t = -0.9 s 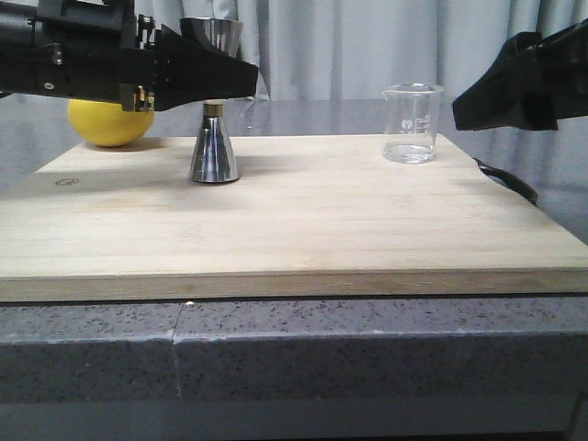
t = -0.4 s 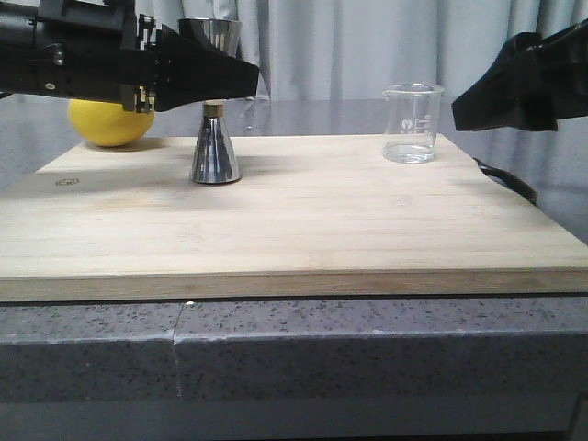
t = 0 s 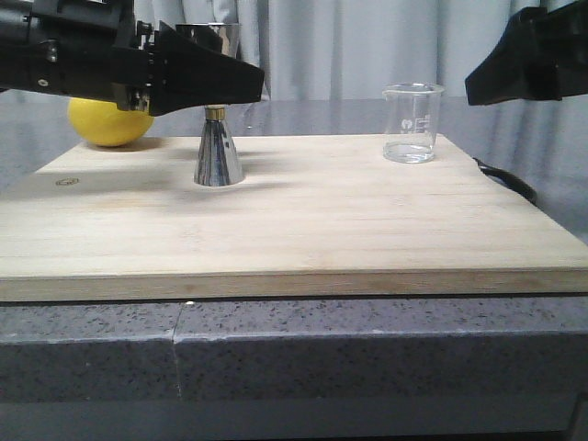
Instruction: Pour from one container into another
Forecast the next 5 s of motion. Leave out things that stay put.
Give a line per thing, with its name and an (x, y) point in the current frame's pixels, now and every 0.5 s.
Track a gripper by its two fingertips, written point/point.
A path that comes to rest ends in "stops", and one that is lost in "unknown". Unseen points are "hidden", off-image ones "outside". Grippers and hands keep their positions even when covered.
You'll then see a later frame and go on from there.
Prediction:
robot's left gripper: (256, 86)/(266, 87) (214, 65)/(224, 71) (67, 4)/(91, 9) outside stops
robot's right gripper: (474, 89)/(537, 84) (482, 47)/(548, 53) outside outside stops

